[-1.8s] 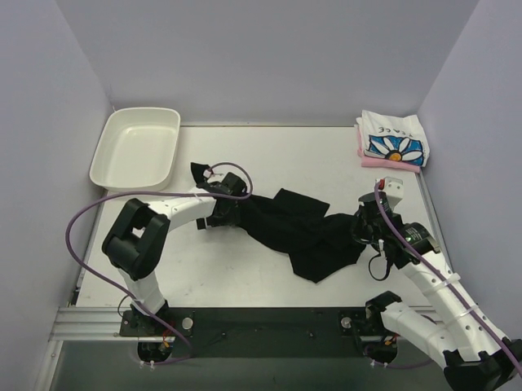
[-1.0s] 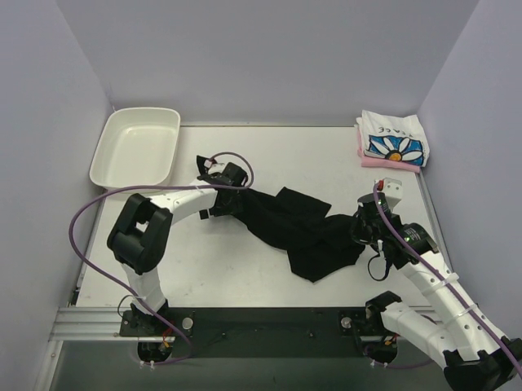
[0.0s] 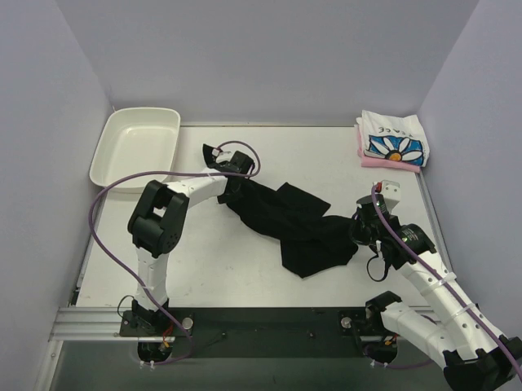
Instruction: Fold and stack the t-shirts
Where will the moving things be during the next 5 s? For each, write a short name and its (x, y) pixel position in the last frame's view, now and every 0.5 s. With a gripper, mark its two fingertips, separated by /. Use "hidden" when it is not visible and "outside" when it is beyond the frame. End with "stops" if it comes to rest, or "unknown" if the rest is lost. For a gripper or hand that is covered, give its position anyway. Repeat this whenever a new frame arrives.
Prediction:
black t-shirt: (289, 223) (286, 223) (288, 210) (273, 226) (276, 245) (274, 246) (274, 246) (279, 228) (282, 204) stops
left gripper: (222, 201)/(232, 198) (219, 201)/(225, 199) (188, 166)/(192, 162) (192, 222)/(197, 218) (213, 261)/(224, 258) (238, 270)/(249, 261) (235, 261)/(245, 259) (241, 227)/(249, 226) (241, 193)/(249, 191) (208, 236)/(232, 228) (201, 237)/(217, 234)
right gripper: (352, 236)/(352, 231) (352, 234)/(352, 229) (369, 194)/(371, 190) (377, 216)/(378, 211) (367, 243)/(367, 239) (364, 243)/(364, 238) (364, 243)/(364, 238) (363, 242)/(363, 237) (361, 241)/(361, 236) (353, 240)/(353, 235) (354, 240)/(354, 235)

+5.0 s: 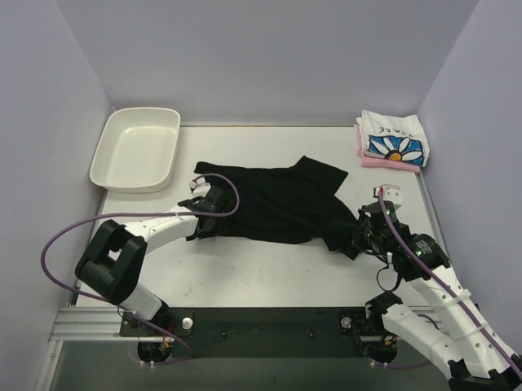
black t-shirt: (280, 204) (281, 204) (281, 204) (284, 200) (287, 199) (282, 200) (278, 203) (275, 211) (273, 220) (267, 230) (263, 236)
left gripper: (201, 237)/(217, 234) (205, 229)/(211, 228) (204, 224)/(209, 223) (196, 198)/(199, 195) (177, 149)/(180, 144) (175, 109)/(177, 104) (174, 94)/(176, 89) (176, 144)/(178, 139) (178, 194)/(180, 190) (181, 227)/(188, 215) (192, 209)/(209, 193)
right gripper: (354, 240)/(354, 235) (354, 241)/(354, 236) (355, 239)/(355, 234) (365, 211)/(367, 206) (378, 167)/(381, 162) (378, 124)/(381, 120) (374, 109)/(377, 101) (357, 162)/(361, 144) (339, 215)/(345, 188) (327, 240)/(333, 205) (319, 209)/(315, 181)

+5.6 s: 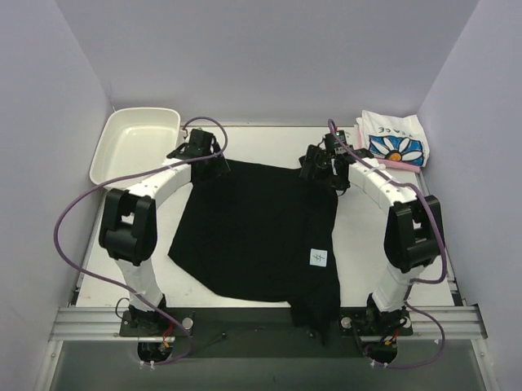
black t-shirt: (263, 236) (263, 236) (263, 235) (264, 217) (264, 215) (264, 215) (264, 213) (264, 195) (263, 184) stops
left gripper: (201, 182)/(229, 171) (207, 182)/(233, 173) (209, 169)/(233, 160) (198, 154)/(222, 143) (201, 181)/(226, 171) (204, 213)/(232, 205) (207, 225)/(237, 217) (207, 205)/(237, 196) (205, 187)/(232, 177) (196, 197)/(221, 187) (184, 218)/(207, 208)
right gripper: (325, 186)/(301, 176) (331, 194)/(304, 180) (330, 181)/(303, 166) (325, 159)/(300, 146) (329, 188)/(303, 177) (334, 223)/(307, 213) (334, 238)/(302, 228) (327, 220)/(296, 207) (331, 213)/(305, 200) (342, 236)/(322, 226) (352, 267)/(338, 259)

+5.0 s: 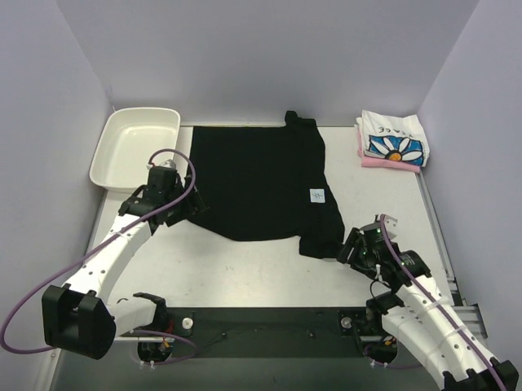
left gripper: (184, 218)/(207, 208) (175, 220)/(203, 206) (170, 220)/(198, 204) (169, 222)/(197, 206) (170, 225)/(195, 209) (180, 208)/(206, 191) (186, 204)/(209, 190) (191, 203)/(213, 192) (194, 207)/(216, 196) (196, 205)/(213, 197) (185, 192)/(195, 186)
right gripper: (352, 267)/(338, 259) (347, 261)/(336, 256) (343, 252)/(338, 247) (342, 251)/(338, 247) (341, 250)/(337, 247) (339, 252)/(336, 249) (338, 253)/(336, 250) (337, 255)/(335, 251) (337, 256)/(334, 253) (336, 257)/(334, 253) (340, 230)/(338, 226)

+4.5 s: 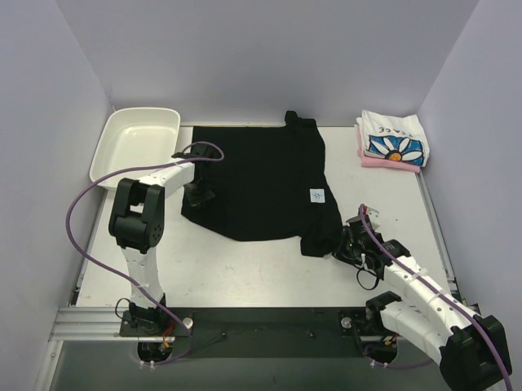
black t-shirt: (263, 183) (263, 177) (265, 175) (271, 202) (279, 217) (289, 128) (284, 94) (276, 147) (269, 199) (264, 231) (264, 231)
left gripper: (196, 205)/(213, 197) (184, 191)/(194, 185) (169, 175)/(172, 170) (149, 144)/(152, 138) (152, 98)/(156, 93) (171, 60)/(173, 55) (179, 94)/(182, 90) (175, 130)/(183, 120) (171, 166)/(185, 150) (177, 190)/(198, 174) (187, 205)/(216, 191)
right gripper: (336, 257)/(334, 253) (341, 228)/(339, 224) (353, 198)/(352, 194) (397, 166)/(396, 161) (417, 126)/(417, 121) (397, 46)/(395, 41) (375, 128)/(373, 123) (370, 164)/(360, 154) (364, 200)/(347, 186) (352, 215)/(325, 197) (340, 210)/(305, 192)

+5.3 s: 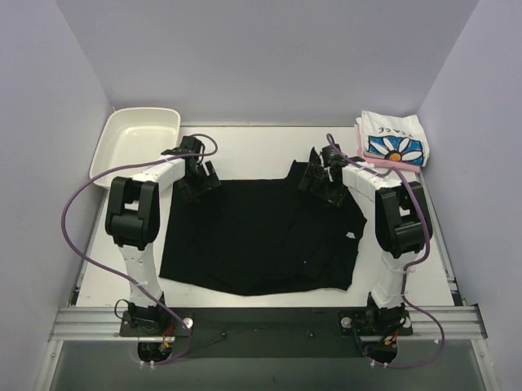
black t-shirt: (264, 231) (268, 208) (272, 185) stops
left gripper: (188, 202)/(219, 186) (194, 179)/(223, 165) (199, 156)/(226, 144) (186, 147)/(215, 131) (183, 167)/(205, 158) (186, 180)/(206, 174) (188, 181)/(207, 175) (187, 182)/(207, 176) (184, 178)/(203, 172) (178, 192)/(190, 186) (177, 217)/(182, 213)
right gripper: (336, 205)/(300, 189) (337, 183)/(305, 166) (338, 162)/(311, 144) (345, 159)/(317, 143) (346, 177)/(319, 162) (344, 188)/(316, 172) (344, 188)/(316, 173) (344, 192)/(320, 179) (343, 190)/(330, 182) (343, 198)/(335, 193) (342, 235)/(338, 232)

